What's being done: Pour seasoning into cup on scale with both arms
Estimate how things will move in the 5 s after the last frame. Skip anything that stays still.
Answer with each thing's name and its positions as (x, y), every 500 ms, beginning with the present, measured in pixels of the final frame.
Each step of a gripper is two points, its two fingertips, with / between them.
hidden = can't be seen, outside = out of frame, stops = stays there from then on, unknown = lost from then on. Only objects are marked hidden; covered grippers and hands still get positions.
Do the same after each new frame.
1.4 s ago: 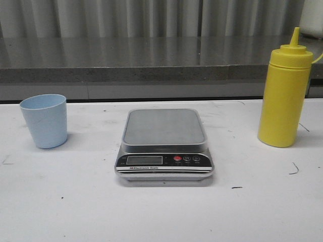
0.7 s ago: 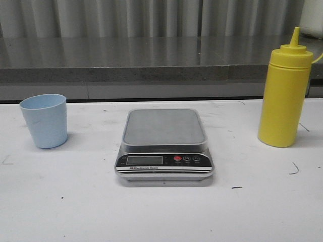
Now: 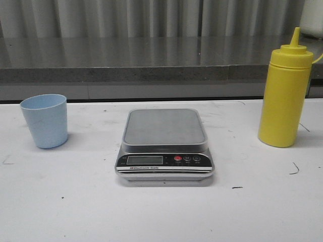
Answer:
light blue cup: (45, 121) (45, 121) (45, 121) (45, 121) (45, 121) (45, 121) (46, 114) (122, 64) (162, 86) (162, 99) (160, 101)
robot's left gripper: outside outside outside outside outside/(6, 84) (15, 115)/(36, 116) (28, 107)/(29, 107) (93, 31)/(95, 31) (146, 77)/(147, 77) (146, 89)/(147, 89) (137, 88)/(157, 90)

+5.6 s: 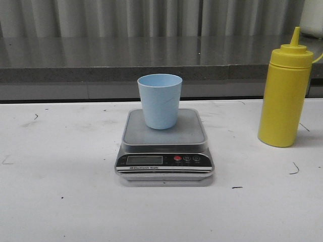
yellow squeeze bottle: (285, 93) (285, 93) (285, 93) (285, 93) (285, 93) (285, 93) (285, 93) (282, 91) (278, 89) (278, 73) (266, 36)
robot's right gripper: outside outside outside outside outside (304, 78)/outside (274, 111)/(310, 107) (261, 109)/(294, 107) (249, 103)/(276, 102) (252, 88)/(279, 83) (248, 66)/(260, 43)

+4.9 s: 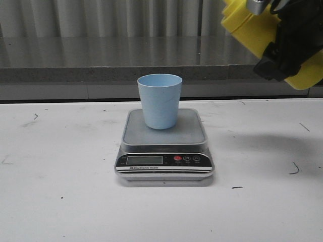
yellow squeeze bottle: (274, 39) (245, 30) (235, 33) (238, 23) (233, 23) (256, 35) (308, 29) (303, 51) (285, 70) (274, 83) (273, 89)
robot's right gripper: (254, 69)/(269, 48) (238, 62)/(239, 37) (234, 56)/(224, 31) (241, 31)/(225, 8) (234, 33)/(219, 8) (241, 62)/(251, 37) (282, 47)/(309, 35) (271, 73)/(298, 68) (249, 88)/(273, 84) (242, 100)/(264, 97) (241, 104)/(266, 101)

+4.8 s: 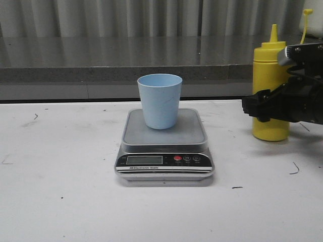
robot's right gripper: (242, 103)/(264, 100) (247, 105)/(274, 102) (271, 128)/(302, 125) outside outside outside stops

